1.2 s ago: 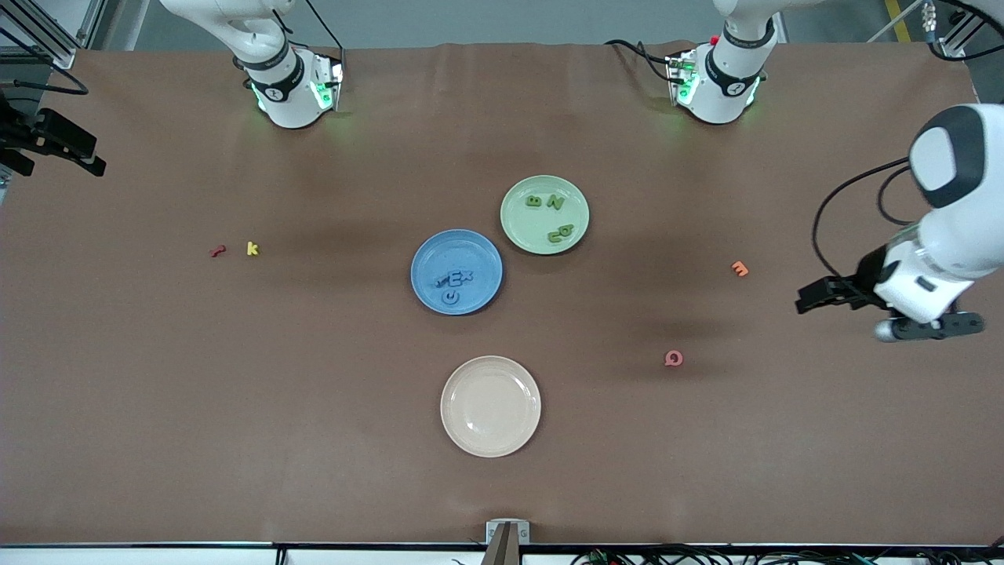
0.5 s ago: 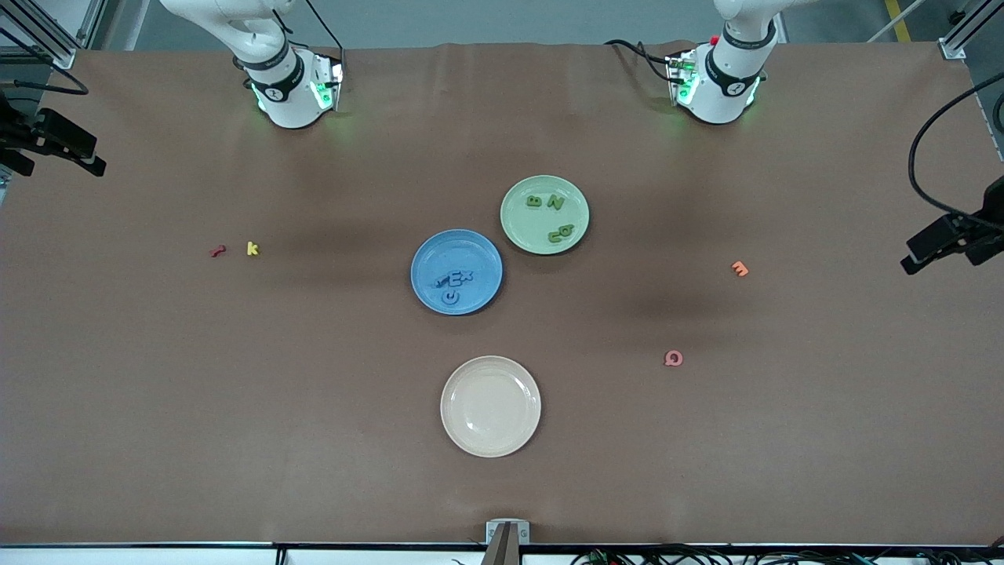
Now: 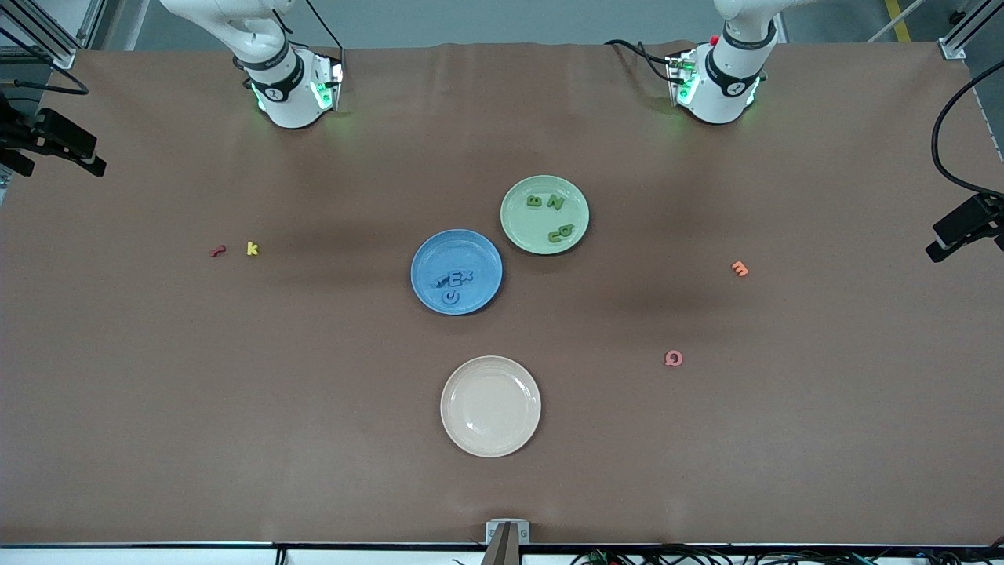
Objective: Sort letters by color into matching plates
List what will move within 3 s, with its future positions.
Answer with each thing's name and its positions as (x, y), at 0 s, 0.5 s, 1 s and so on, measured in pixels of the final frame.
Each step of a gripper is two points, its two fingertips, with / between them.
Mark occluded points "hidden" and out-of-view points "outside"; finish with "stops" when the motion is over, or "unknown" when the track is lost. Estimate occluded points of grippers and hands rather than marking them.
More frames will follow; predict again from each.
robot's left gripper: (933, 258)/(997, 249) (930, 269)/(995, 262) (923, 262)/(988, 254) (913, 242)/(975, 234) (910, 233)/(972, 226) (887, 234)/(951, 230) (892, 222)/(958, 220)

